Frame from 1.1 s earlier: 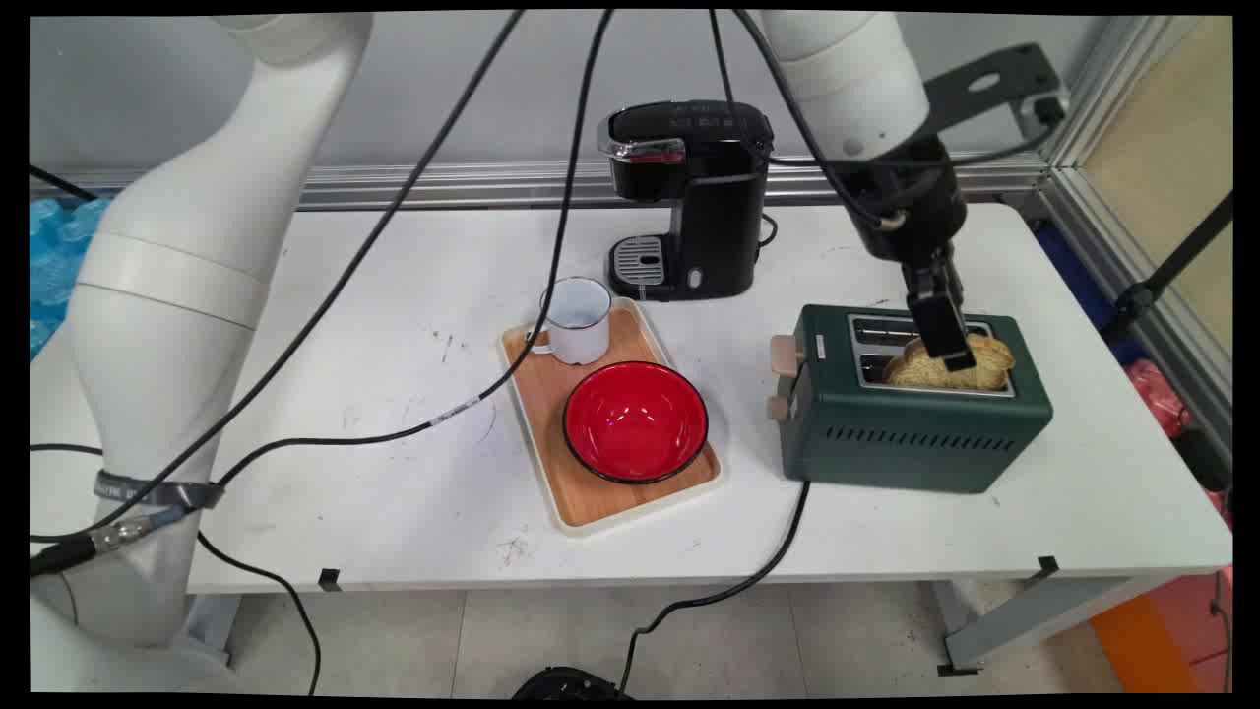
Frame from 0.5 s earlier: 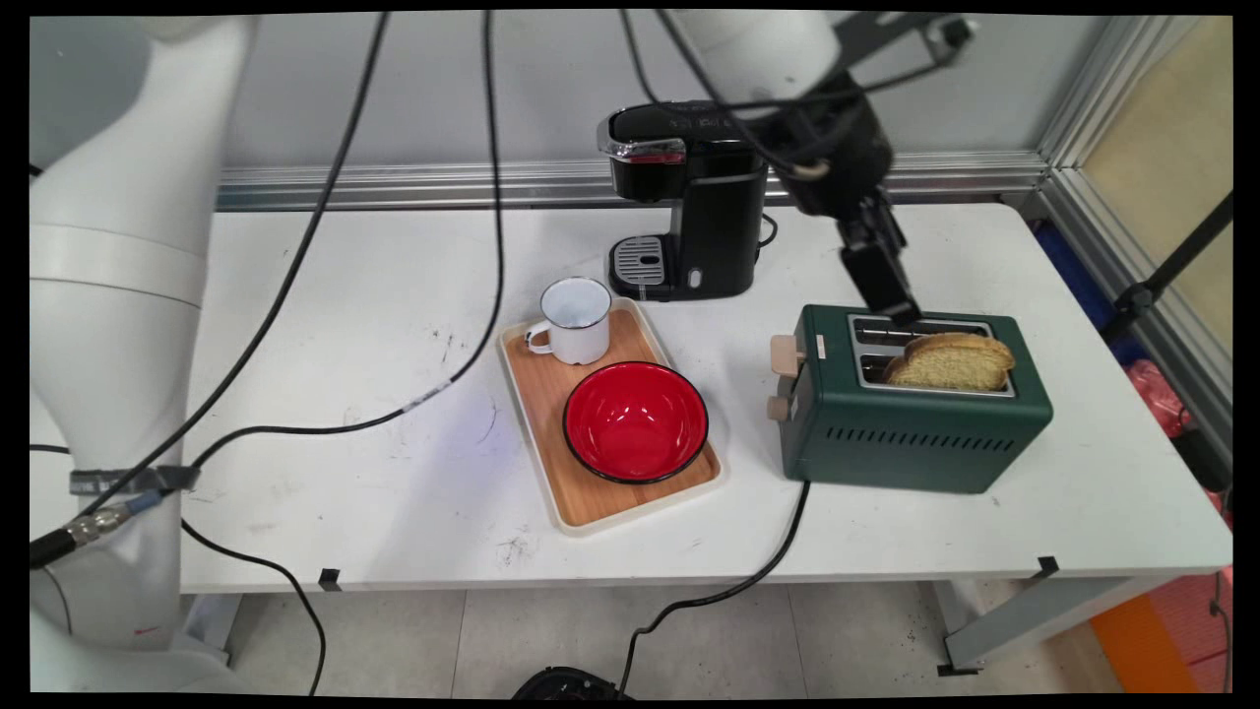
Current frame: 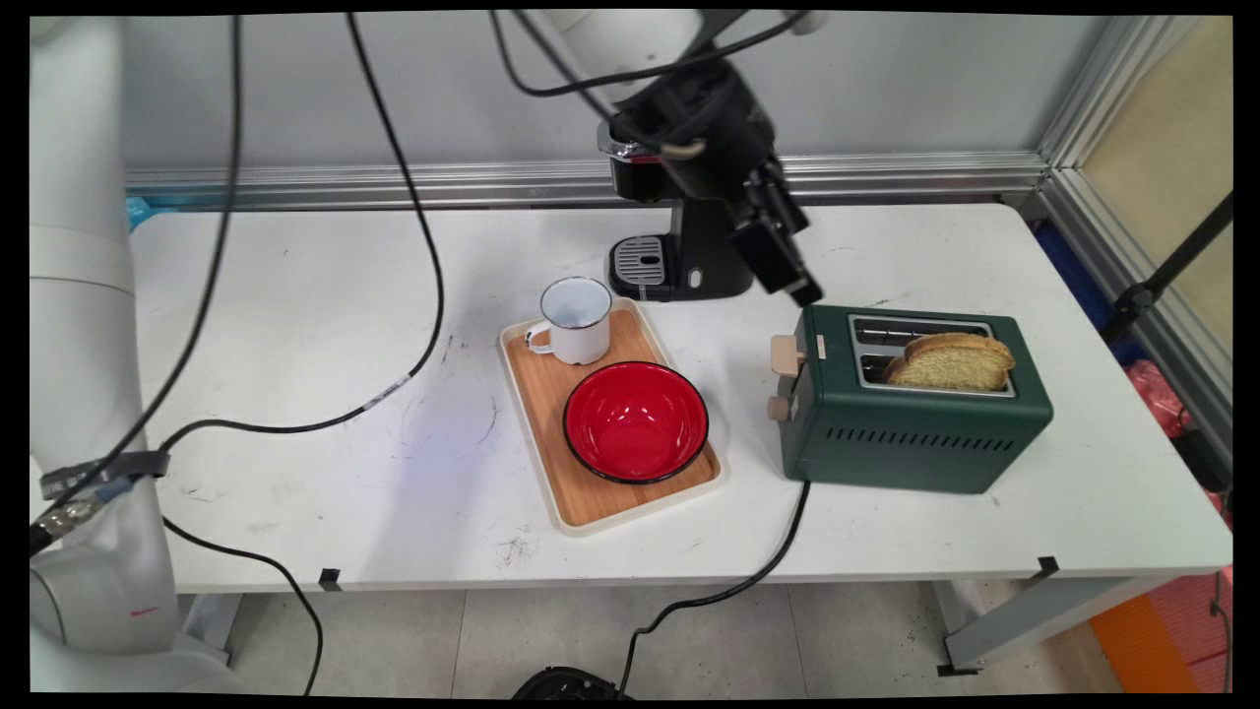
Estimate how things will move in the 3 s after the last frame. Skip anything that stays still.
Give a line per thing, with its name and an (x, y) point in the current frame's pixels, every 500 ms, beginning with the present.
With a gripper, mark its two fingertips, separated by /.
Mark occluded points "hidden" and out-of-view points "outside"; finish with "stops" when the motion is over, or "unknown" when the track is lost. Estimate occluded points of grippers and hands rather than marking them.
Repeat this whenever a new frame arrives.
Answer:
black robot gripper: (811, 301)/(803, 230) (765, 325)/(759, 260) (762, 332)/(761, 293) (763, 334)/(768, 321) (776, 341)/(782, 333) (783, 352)/(789, 344) (782, 364)/(787, 356)

